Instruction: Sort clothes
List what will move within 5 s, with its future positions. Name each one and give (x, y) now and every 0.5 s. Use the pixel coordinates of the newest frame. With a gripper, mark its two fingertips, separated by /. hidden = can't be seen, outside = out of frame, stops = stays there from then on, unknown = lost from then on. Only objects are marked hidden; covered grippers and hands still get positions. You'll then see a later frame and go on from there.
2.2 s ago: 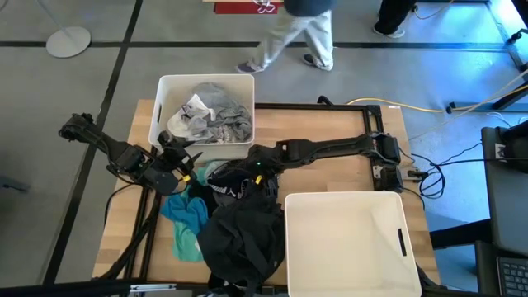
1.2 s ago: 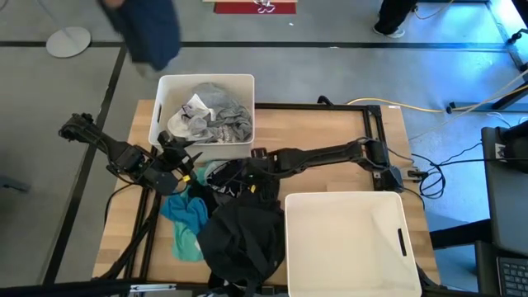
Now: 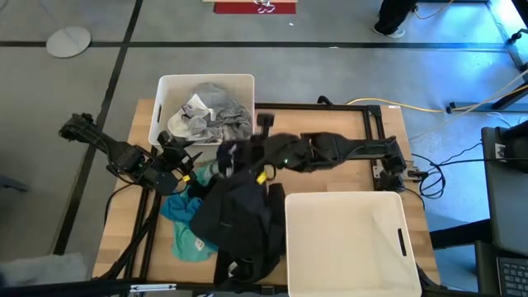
navy underwear with lettered waistband: (237, 160) (237, 179) (238, 181) (238, 183) (236, 184) (239, 183) (242, 181) (246, 179) (271, 167) (286, 175) (301, 183)
large black garment: (239, 223) (242, 232) (243, 233) (243, 233) (243, 233) (243, 232) stops
robot's right gripper: (236, 143)/(236, 143) (245, 202)/(245, 202) (247, 199)/(246, 187) (246, 197)/(245, 182) (246, 198)/(246, 182) (236, 200)/(237, 185) (238, 190)/(238, 189) (249, 174)/(249, 173) (277, 158)/(278, 157) (317, 170)/(317, 169) (341, 184)/(342, 183)

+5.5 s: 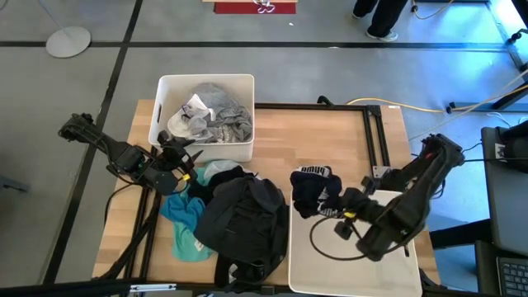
navy underwear with lettered waistband: (316, 191) (314, 205) (313, 210) stops
robot's right gripper: (333, 200)/(334, 199) (328, 211)/(328, 211) (333, 222)/(340, 215) (308, 199)/(312, 186) (265, 195)/(267, 181) (250, 198)/(252, 185) (255, 203)/(257, 192) (252, 208)/(254, 197) (248, 212)/(249, 201) (246, 209)/(247, 197) (248, 214)/(248, 206)

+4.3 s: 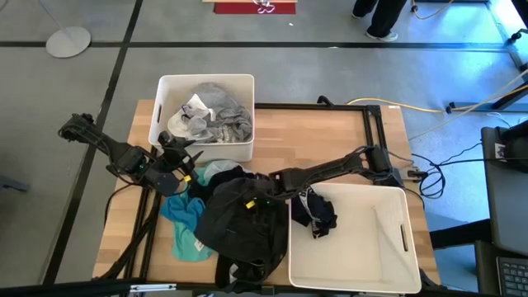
large black garment: (243, 228) (243, 228) (243, 228) (242, 229) (244, 218) (250, 202) (257, 184) (288, 147) (332, 143) (348, 175) (333, 200)
robot's right gripper: (248, 213)/(249, 202) (247, 210)/(249, 200) (247, 207)/(247, 206) (238, 198)/(238, 198) (234, 174)/(234, 174) (251, 142)/(251, 142) (273, 117)/(273, 117) (313, 92)/(313, 91) (378, 83)/(378, 83) (401, 118)/(401, 118) (386, 173)/(386, 173)

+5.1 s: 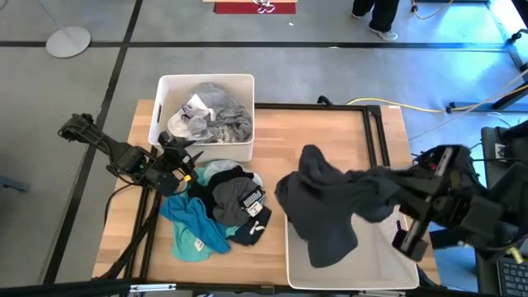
large black garment: (331, 203) (322, 208) (319, 206) (317, 207) (319, 210) (323, 215) (325, 221) (326, 226) (327, 226) (331, 224) (334, 228)
robot's right gripper: (382, 177)/(382, 176) (344, 173)/(344, 173) (334, 169)/(335, 169) (336, 191)/(336, 191) (341, 203)/(341, 203) (342, 217)/(352, 209) (289, 195)/(293, 180) (284, 195)/(287, 184) (287, 187)/(288, 186) (308, 198)/(308, 198) (340, 227)/(340, 226)

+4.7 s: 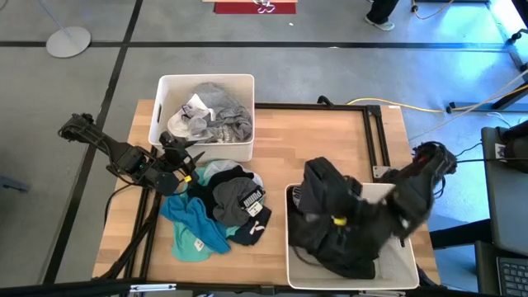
large black garment: (332, 223) (335, 230) stops
dark gray underwear: (237, 201) (237, 201) (237, 201) (237, 201) (237, 201) (237, 201) (237, 202) (237, 202) (237, 200) (245, 188) (268, 192)
robot's left gripper: (198, 142)/(205, 151) (198, 142)/(205, 151) (198, 142)/(205, 151) (199, 144)/(205, 153) (201, 156)/(205, 166) (198, 159)/(201, 170) stops
robot's right gripper: (321, 213)/(321, 212) (357, 230)/(358, 230) (365, 237)/(370, 234) (327, 214)/(333, 202) (284, 194)/(288, 181) (238, 196)/(238, 183) (235, 198)/(234, 187) (230, 196)/(230, 189) (232, 187)/(232, 186) (247, 177)/(247, 176) (277, 164)/(277, 163)

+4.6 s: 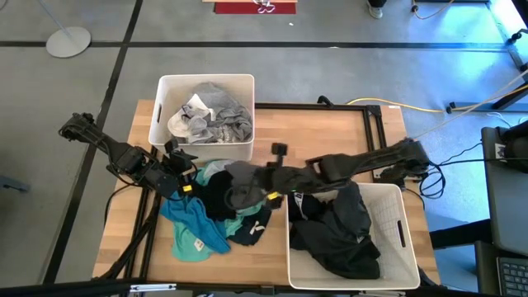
dark gray underwear: (248, 184) (276, 195) (304, 206) (321, 214) (322, 219) stops
robot's right gripper: (255, 172)/(255, 171) (286, 165)/(287, 164) (323, 185)/(323, 184) (331, 203)/(331, 202) (337, 207)/(340, 204) (328, 212)/(335, 201) (295, 192)/(300, 178) (253, 196)/(254, 181) (229, 194)/(230, 181) (219, 202)/(218, 188) (218, 197)/(219, 184)

